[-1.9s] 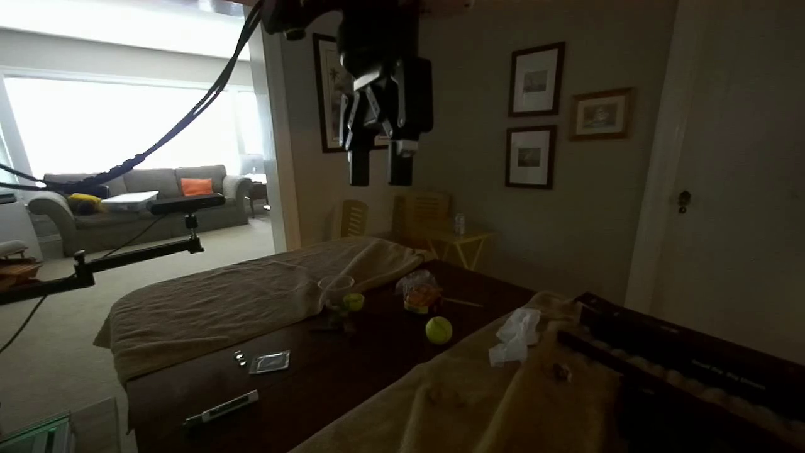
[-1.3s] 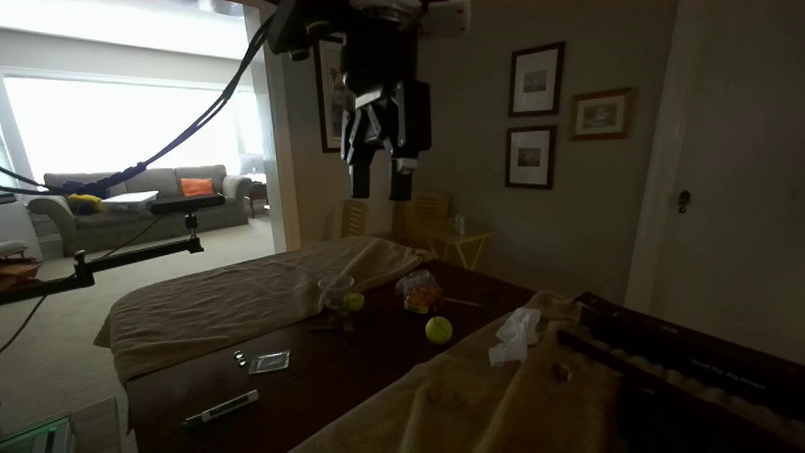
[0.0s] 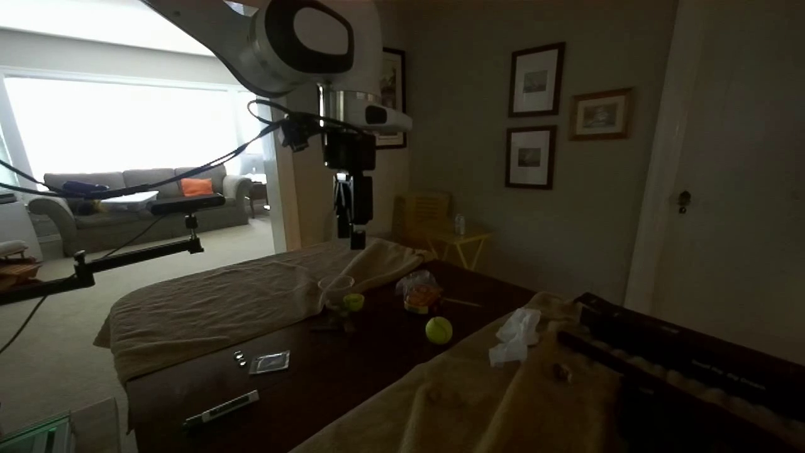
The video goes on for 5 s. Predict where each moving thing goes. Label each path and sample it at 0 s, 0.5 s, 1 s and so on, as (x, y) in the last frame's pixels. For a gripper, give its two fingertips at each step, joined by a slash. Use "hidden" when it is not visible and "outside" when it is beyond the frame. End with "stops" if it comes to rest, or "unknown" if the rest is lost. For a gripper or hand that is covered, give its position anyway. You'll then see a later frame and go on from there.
gripper: (359, 249)/(347, 239) (356, 251)/(343, 243) (320, 261)/(310, 257) (284, 266)/(281, 263) (276, 271)/(273, 266) (265, 282)/(261, 278) (220, 311)/(216, 306) (206, 350)/(205, 340) (222, 390)/(220, 374) (238, 404)/(232, 385) (248, 406)/(242, 391)

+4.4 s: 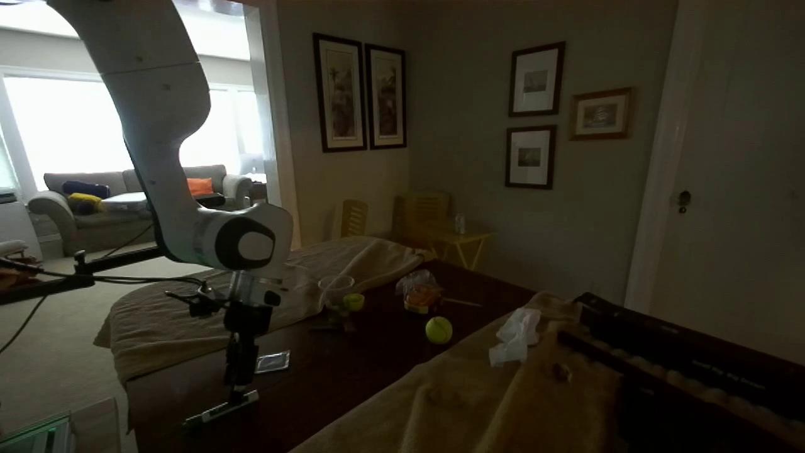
white marker with green cap: (221, 409) (221, 409) (221, 409) (223, 409) (226, 396) (234, 370) (247, 347) (290, 345) (337, 307) (352, 277) (347, 280)
gripper: (236, 402)/(231, 383) (247, 406)/(240, 390) (251, 400)/(248, 395) (251, 399)/(249, 395) (254, 381)/(252, 378) (265, 346)/(263, 346) (278, 331)/(277, 333) (315, 331)/(313, 331) (359, 291)/(355, 292) (373, 261)/(368, 261) (368, 264)/(364, 265)

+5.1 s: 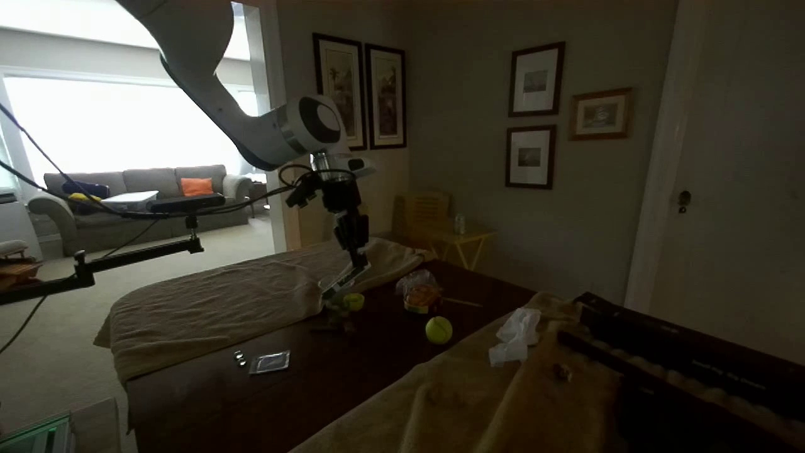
white marker with green cap: (346, 281) (359, 268) (381, 256) (376, 247) (361, 237) (352, 233) (345, 232) (336, 231) (340, 233) (346, 234) (352, 234)
gripper: (364, 265)/(361, 266) (378, 249)/(375, 252) (394, 242)/(390, 244) (388, 231)/(384, 233) (371, 223)/(367, 225) (362, 217)/(358, 219) (356, 222)/(352, 224) (344, 218)/(340, 221) (352, 219)/(349, 222) (354, 219)/(352, 222) (365, 216)/(363, 220)

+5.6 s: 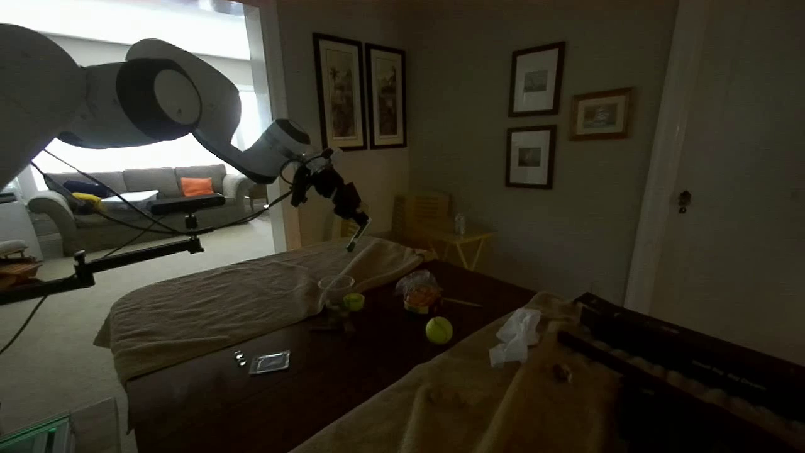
white marker with green cap: (358, 234) (358, 234) (336, 230) (331, 226) (340, 221) (347, 216) (351, 215) (352, 217) (349, 225) (344, 244) (338, 256)
gripper: (366, 218)/(364, 222) (368, 218)/(366, 221) (341, 213)/(340, 217) (337, 211)/(336, 215) (344, 204)/(345, 209) (349, 198)/(350, 203) (353, 196)/(353, 200) (352, 197)/(352, 201) (353, 208)/(353, 212) (349, 229)/(349, 232) (342, 240)/(341, 243)

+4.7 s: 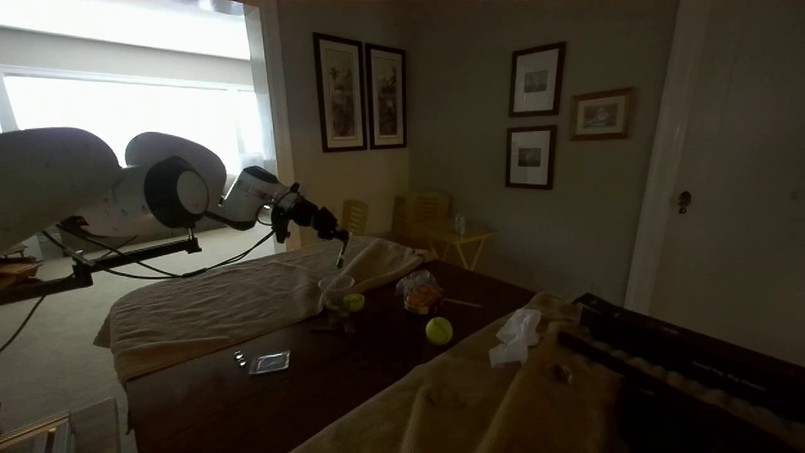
white marker with green cap: (342, 250) (336, 259) (332, 263) (331, 265) (334, 277) (340, 297) stops
gripper: (346, 233)/(346, 236) (340, 243)/(340, 246) (339, 244)/(339, 248) (336, 247)/(336, 250) (342, 246)/(343, 250) (348, 242)/(348, 250) (344, 223)/(345, 238) (346, 212)/(347, 227) (343, 217)/(346, 227) (345, 211)/(349, 222) (358, 208)/(365, 217)

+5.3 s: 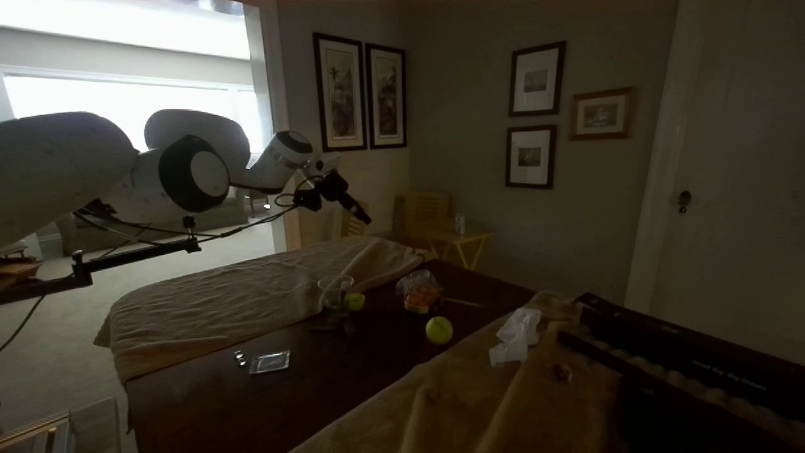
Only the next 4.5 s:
gripper: (363, 216)/(370, 220) (369, 218)/(373, 218) (379, 221)/(381, 219) (378, 233)/(382, 228) (380, 234)/(384, 229) (381, 235)/(386, 230) (389, 242)/(396, 237) (387, 258)/(402, 254) (403, 261)/(414, 254) (423, 259)/(421, 250)

